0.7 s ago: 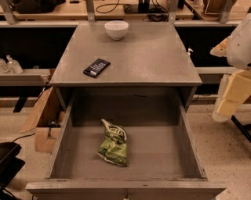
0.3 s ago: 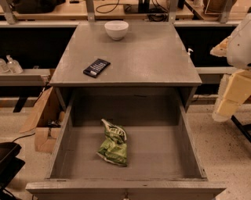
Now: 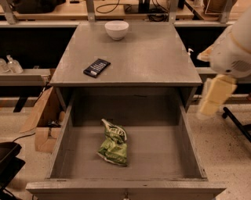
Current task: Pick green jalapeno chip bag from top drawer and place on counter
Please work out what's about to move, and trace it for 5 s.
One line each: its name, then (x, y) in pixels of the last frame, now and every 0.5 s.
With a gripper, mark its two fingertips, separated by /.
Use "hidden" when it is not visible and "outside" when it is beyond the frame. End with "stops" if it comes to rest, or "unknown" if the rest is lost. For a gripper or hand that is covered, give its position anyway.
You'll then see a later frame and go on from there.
green jalapeno chip bag: (114, 144) (114, 144) (114, 144) (114, 144) (114, 144) (112, 146) (108, 149) (106, 149) stops
robot gripper: (202, 116)/(199, 57) (168, 127)/(172, 77) (144, 137)/(153, 91) (134, 148)/(142, 103) (119, 161)/(128, 117) (104, 170)/(114, 130) (97, 168)/(106, 137) (95, 162)/(102, 146) (96, 158)/(100, 150) stops

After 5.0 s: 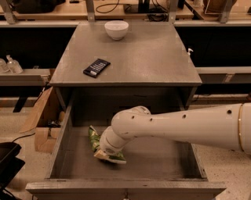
green jalapeno chip bag: (105, 148) (119, 129) (134, 110) (141, 98) (143, 96) (145, 100) (153, 104) (152, 85) (152, 66) (150, 47) (150, 32)
robot gripper: (96, 156)/(100, 151) (111, 136)/(114, 131) (126, 114)/(129, 108) (134, 102)/(136, 95) (136, 100)/(138, 93) (138, 103)/(140, 96) (145, 108)/(147, 100) (145, 88)/(147, 81) (145, 69)/(147, 62) (144, 49)/(146, 43) (144, 34)/(145, 29)

